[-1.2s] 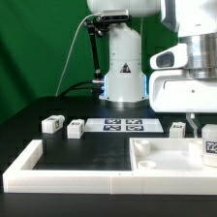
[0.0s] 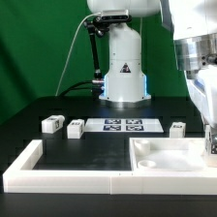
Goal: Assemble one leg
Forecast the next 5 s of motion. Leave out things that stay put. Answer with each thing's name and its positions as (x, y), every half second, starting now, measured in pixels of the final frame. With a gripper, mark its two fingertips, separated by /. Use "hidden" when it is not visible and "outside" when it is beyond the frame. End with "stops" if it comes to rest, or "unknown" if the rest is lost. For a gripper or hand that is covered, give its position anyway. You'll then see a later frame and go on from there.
gripper: (211, 135)/(215, 142) (207, 133)/outside (201, 133)/outside (197, 137)/outside (196, 139)/outside (205, 138)/outside (206, 138)/outside (210, 137)/(215, 140) (214, 136)/(213, 141) (210, 133)/outside (202, 133)/outside

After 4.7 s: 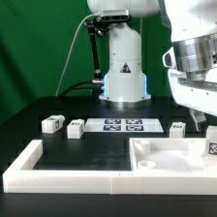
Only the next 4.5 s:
white table leg with markers: (214, 145) (214, 145) (214, 145) (212, 145) (210, 145) (212, 145) (214, 145) (210, 145) stops
gripper: (206, 132)/outside (200, 134)/outside (192, 140)/outside (201, 140)/outside (203, 140)/outside (208, 139)/outside (215, 139)/(215, 143) (215, 138)/(212, 145) (211, 135)/outside (210, 136)/outside

